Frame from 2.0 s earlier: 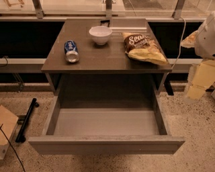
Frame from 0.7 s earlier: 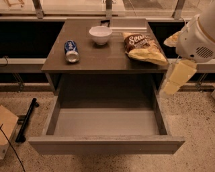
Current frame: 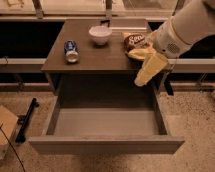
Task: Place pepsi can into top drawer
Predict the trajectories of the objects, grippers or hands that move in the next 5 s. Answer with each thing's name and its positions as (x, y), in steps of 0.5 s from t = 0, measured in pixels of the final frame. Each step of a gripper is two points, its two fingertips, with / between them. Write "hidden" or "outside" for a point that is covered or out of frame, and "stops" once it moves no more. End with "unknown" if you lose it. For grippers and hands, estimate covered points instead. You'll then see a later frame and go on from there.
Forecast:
robot gripper with yellow fingers: (138, 84)/(146, 38) (127, 76)/(136, 35) (121, 72)/(130, 35) (115, 70)/(124, 36) (103, 65)/(114, 34) (91, 65)/(101, 37) (81, 65)/(91, 39) (70, 64)/(80, 40) (63, 63)/(74, 40) (59, 61)/(70, 40) (58, 62)/(69, 42)

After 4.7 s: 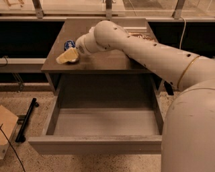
blue pepsi can: (72, 51) (71, 51) (72, 50) (71, 48) (76, 47) (84, 49) (95, 59) (106, 75) (109, 89) (110, 100) (111, 111)
robot gripper with yellow fingers: (58, 61)/(70, 41) (58, 62)/(69, 42) (61, 60)/(70, 45) (66, 56)/(72, 45) (74, 56)/(80, 45) (84, 58)/(90, 46) (97, 69)/(104, 55) (110, 86)/(116, 70) (113, 100)/(119, 84) (113, 110)/(120, 95) (114, 120)/(120, 106)

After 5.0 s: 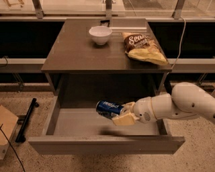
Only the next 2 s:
blue pepsi can: (111, 111) (111, 112) (110, 113) (110, 115) (110, 120)
robot gripper with yellow fingers: (114, 120)/(120, 106) (112, 121)/(119, 108) (111, 122)/(117, 110) (109, 124)/(116, 110) (106, 127)/(116, 106)

